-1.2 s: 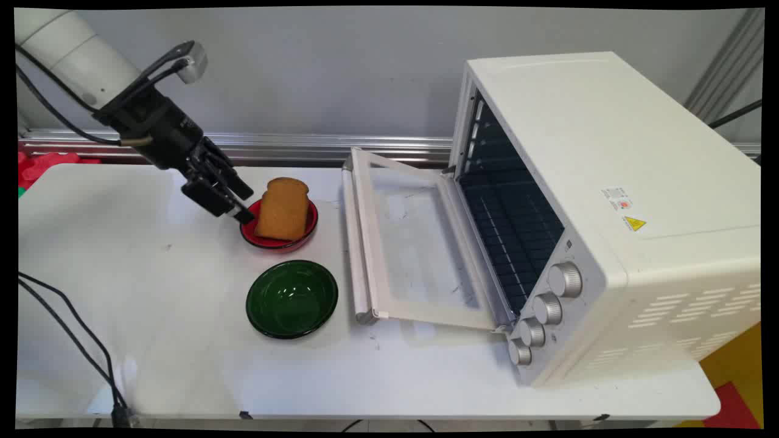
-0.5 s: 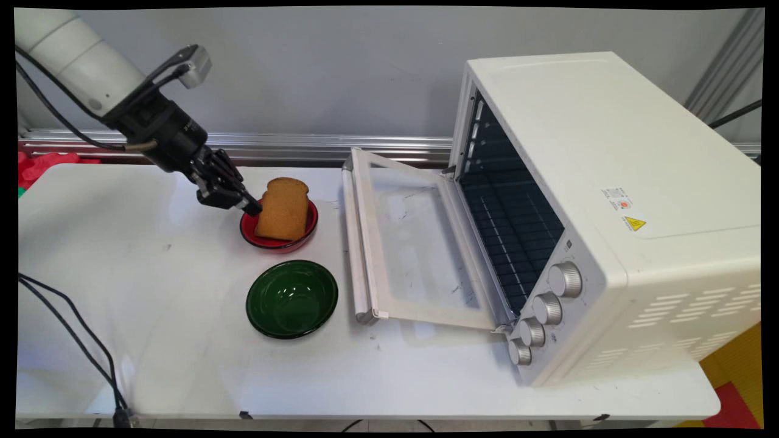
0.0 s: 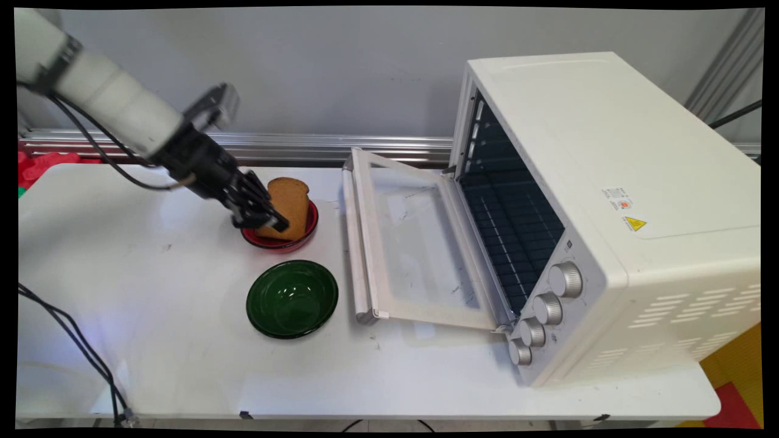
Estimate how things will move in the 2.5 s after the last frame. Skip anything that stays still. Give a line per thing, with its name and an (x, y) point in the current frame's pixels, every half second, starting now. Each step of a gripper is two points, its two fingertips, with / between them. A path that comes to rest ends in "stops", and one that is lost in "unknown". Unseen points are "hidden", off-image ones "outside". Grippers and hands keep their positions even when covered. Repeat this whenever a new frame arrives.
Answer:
white oven door with glass window: (415, 241) (415, 241) (415, 241) (418, 237) (430, 225) (443, 214)
black robot gripper: (282, 230)/(286, 224) (324, 249)/(328, 243) (349, 255)/(352, 249) (361, 245)/(363, 239) (381, 224)/(384, 218) (403, 204)/(405, 198)

